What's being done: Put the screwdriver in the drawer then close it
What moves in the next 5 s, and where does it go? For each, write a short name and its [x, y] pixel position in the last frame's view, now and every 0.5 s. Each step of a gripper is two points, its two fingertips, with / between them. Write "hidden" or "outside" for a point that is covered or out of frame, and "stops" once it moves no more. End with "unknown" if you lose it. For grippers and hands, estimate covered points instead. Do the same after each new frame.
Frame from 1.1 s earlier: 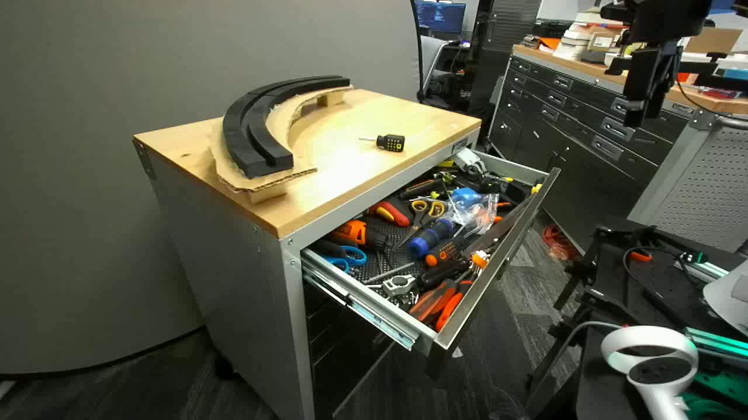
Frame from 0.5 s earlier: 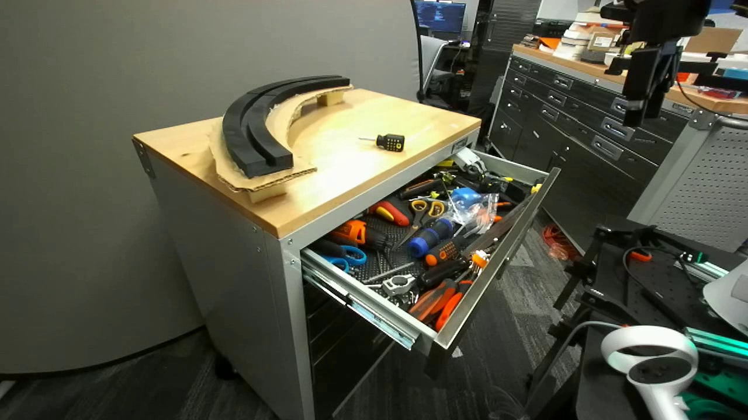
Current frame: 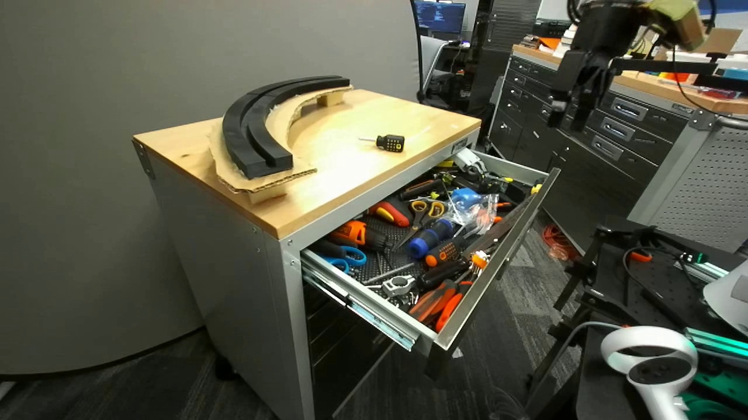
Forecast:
stubby black and yellow screwdriver: [386, 142] [386, 142] [386, 142] [386, 142] [394, 142] [404, 141] [459, 179] [483, 229] [480, 227] [466, 222] [439, 210]
black-fronted metal tool drawer: [428, 244] [428, 244] [428, 244] [428, 244] [428, 244] [428, 244] [428, 244] [428, 244] [425, 243] [411, 237] [386, 225]
gripper: [575, 131]/[554, 129] [471, 150]/[452, 156] [417, 129]/[402, 147] [399, 129]/[382, 149] [388, 139]/[378, 150] [399, 140]/[393, 147] [476, 171]/[470, 179] [514, 212]/[504, 226] [561, 228]/[547, 240] [513, 245]/[508, 249] [473, 236]/[473, 236]

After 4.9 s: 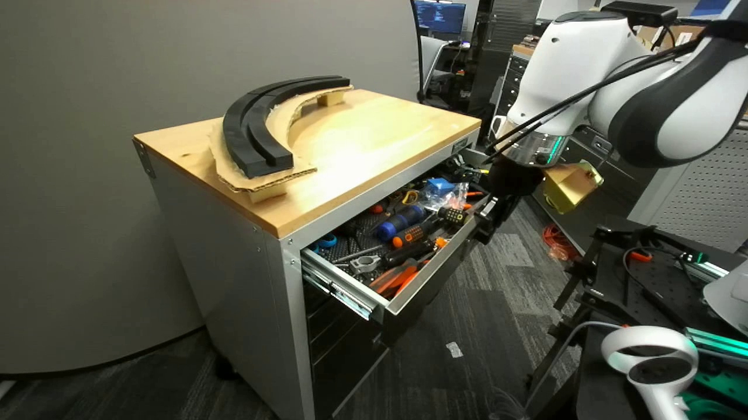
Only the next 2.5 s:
stubby black and yellow screwdriver: [448, 215] [416, 199] hidden hidden hidden hidden
black-fronted metal tool drawer: [394, 229] [364, 214] [342, 203] stops
gripper: [482, 242]/[482, 242] [441, 221]/[441, 221] [408, 223]/[407, 223] [396, 223]/[395, 223] [442, 217]/[427, 225] unknown

